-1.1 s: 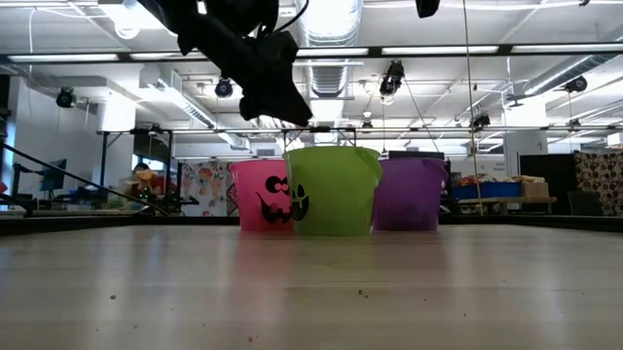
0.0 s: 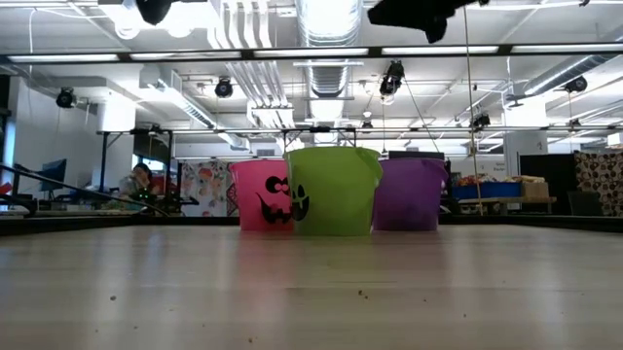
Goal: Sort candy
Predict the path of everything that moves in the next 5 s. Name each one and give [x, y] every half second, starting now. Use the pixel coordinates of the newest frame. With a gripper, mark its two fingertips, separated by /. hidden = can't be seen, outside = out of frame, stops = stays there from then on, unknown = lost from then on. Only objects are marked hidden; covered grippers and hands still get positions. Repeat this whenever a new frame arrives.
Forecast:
robot's left gripper: outside [175, 19]/outside [144, 33]/[142, 13] [144, 67]/[144, 49] [169, 111]/[169, 94] [170, 123]/[172, 108] [172, 131]/[173, 116] [172, 136]/[174, 122] stops
robot's right gripper: [368, 16]/[370, 19] [413, 13]/[412, 17] [445, 14]/[444, 19] [463, 36]/[462, 40] [477, 41]/[475, 46] [474, 50]/[473, 55] [474, 51]/[473, 55] [477, 70]/[476, 75] [484, 99]/[482, 101] stops

